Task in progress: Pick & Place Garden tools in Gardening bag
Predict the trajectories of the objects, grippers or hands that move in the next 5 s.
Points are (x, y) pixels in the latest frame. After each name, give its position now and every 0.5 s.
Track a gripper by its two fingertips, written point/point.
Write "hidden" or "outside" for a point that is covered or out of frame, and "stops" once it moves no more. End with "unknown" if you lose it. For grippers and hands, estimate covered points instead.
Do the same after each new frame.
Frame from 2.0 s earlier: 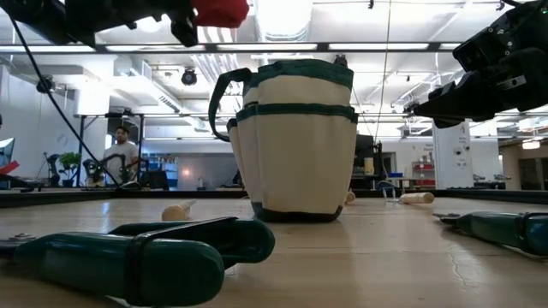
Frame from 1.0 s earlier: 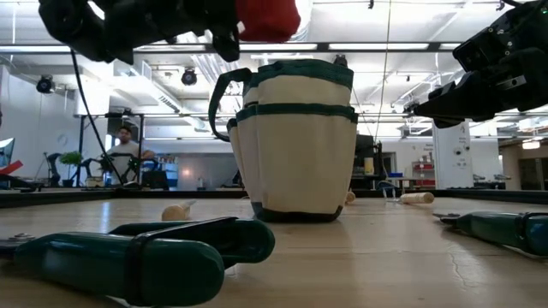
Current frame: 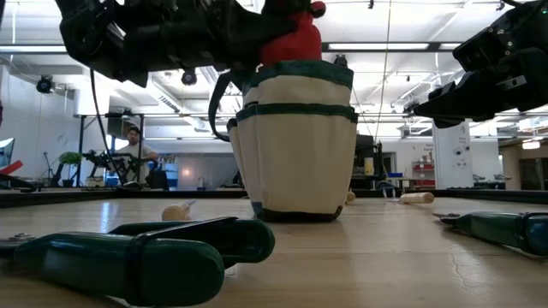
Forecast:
red and black gloves: (290, 36) (296, 45) (295, 56) (295, 61) (292, 68) (280, 66) (268, 59) hidden hidden hidden hidden
robot's left gripper: (293, 35)/(292, 28) (297, 52)/(296, 46) (294, 70)/(292, 65) (293, 77)/(291, 71) (293, 90)/(290, 79) (280, 88)/(274, 65) (256, 67)/(248, 42) (221, 93)/(211, 71) (198, 79)/(189, 54) (171, 100)/(162, 77) (160, 125)/(143, 111)

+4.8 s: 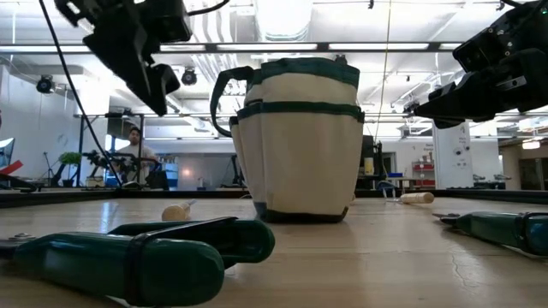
robot's left gripper: (162, 114)/(146, 97) (165, 132)/(150, 117) (167, 138)/(163, 120) (170, 148)/(170, 135) (168, 148)/(177, 134) (181, 114)/(185, 92) (182, 149)/(197, 131) (183, 138)/(180, 121) (190, 117)/(165, 107) (148, 69)/(101, 46) (144, 108)/(75, 89)

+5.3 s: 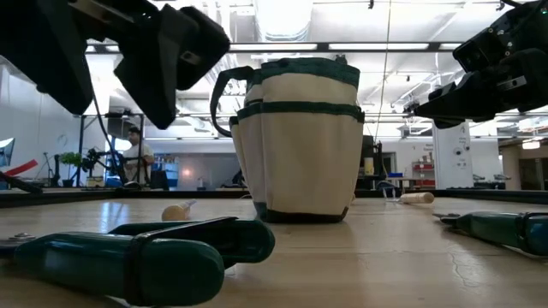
green pruning shears: (133, 258) (133, 258) (133, 258) (133, 258) (137, 258) (146, 240) (173, 136) (230, 10) (276, 0) (295, 0) (295, 0)
robot's left gripper: (169, 117)/(97, 102) (206, 137)/(149, 125) (224, 164)/(169, 158) (223, 244)/(166, 260) (215, 259)/(189, 268) (211, 257)/(202, 260) (290, 78)/(287, 76) outside outside outside outside

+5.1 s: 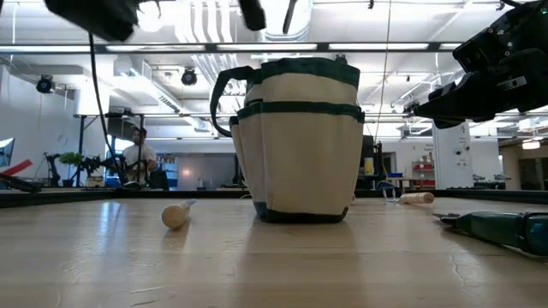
beige and green gardening bag: (297, 140) (297, 140) (297, 140) (294, 141) (290, 143) (281, 146) (274, 148) (268, 150) (269, 151) (263, 150) (262, 150)
green pruning shears: (295, 0) (313, 2) (325, 14) (317, 30) (308, 46) (295, 72) (269, 87) (246, 96) (247, 95) (245, 87) (245, 90)
robot's left gripper: outside outside outside outside outside (291, 47)/(294, 46) (263, 65)/(266, 64) (252, 70)/(254, 68) (248, 77)/(250, 75) (245, 70)/(247, 68) (245, 76)/(249, 74)

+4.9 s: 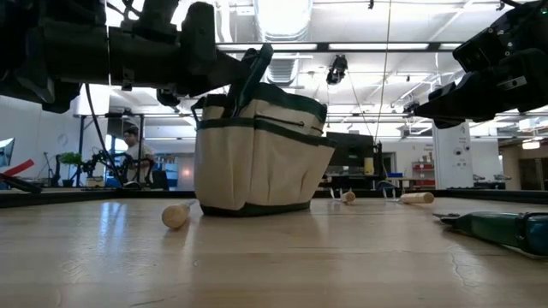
green pruning shears: (245, 88) (244, 97) (243, 98) (238, 99) (232, 100) (226, 101) (222, 102) (234, 103) (239, 104) stops
robot's left gripper: (245, 73)/(248, 71) (246, 80)/(249, 79) (246, 85)/(251, 82) (242, 81)/(252, 79) (224, 88)/(228, 86) (222, 83)/(226, 82) (218, 89)/(218, 90) (213, 83)/(210, 84) (206, 78)/(202, 79) (187, 50)/(189, 44) (170, 84)/(177, 80)

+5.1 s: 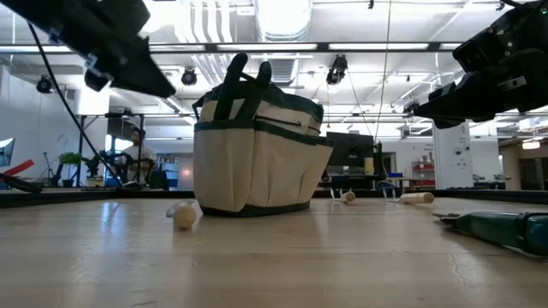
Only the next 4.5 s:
robot's left gripper: (169, 94)/(173, 91) (172, 89)/(172, 89) (180, 84)/(180, 83) (222, 46)/(222, 45) (230, 21)/(230, 20) (271, 61)/(271, 61) (270, 77)/(270, 77) (272, 113)/(272, 113) (269, 134)/(269, 134) (248, 160)/(248, 160)
robot's right gripper: (416, 111)/(415, 112) (416, 111)/(415, 112) (410, 110)/(409, 110) (404, 47)/(403, 48) (397, 20)/(397, 21) (336, 73)/(336, 73) (291, 105)/(291, 105) (279, 131)/(279, 131) (272, 134)/(272, 134) (283, 140)/(283, 140)

